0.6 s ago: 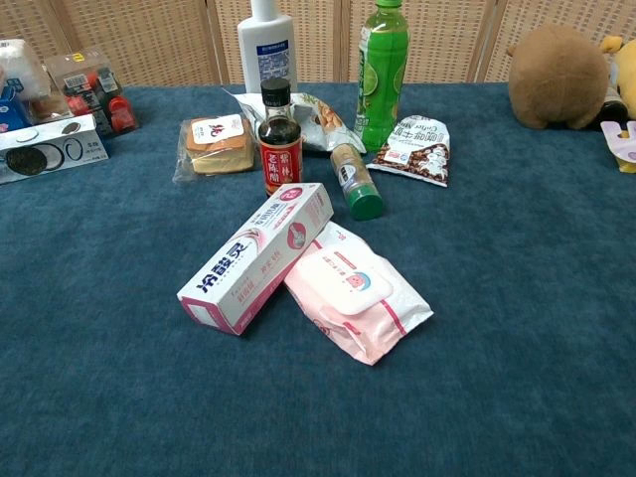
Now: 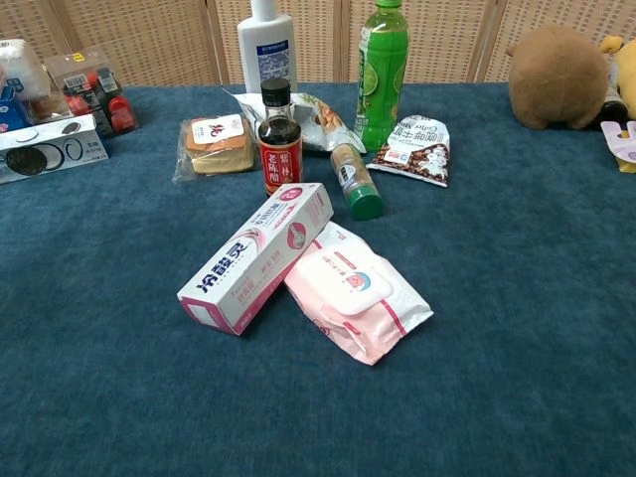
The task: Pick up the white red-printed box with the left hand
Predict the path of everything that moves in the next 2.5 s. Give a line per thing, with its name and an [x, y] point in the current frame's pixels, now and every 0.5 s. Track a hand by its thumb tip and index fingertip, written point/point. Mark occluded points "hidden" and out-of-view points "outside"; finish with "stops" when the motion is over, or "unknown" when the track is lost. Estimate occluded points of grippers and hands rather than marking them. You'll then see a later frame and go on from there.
white and pink toothpaste box: [256, 257] [256, 257] [256, 257] [258, 258] [235, 205] [173, 99]
pink wet wipes pack: [353, 291] [353, 291] [353, 291] [351, 291] [336, 291] [333, 291]
silver five-fingered robot hand: outside [117, 216]/[236, 164] [169, 252]/[290, 222] [201, 289]/[309, 277] [187, 251]/[287, 236] [104, 138]/[226, 113]

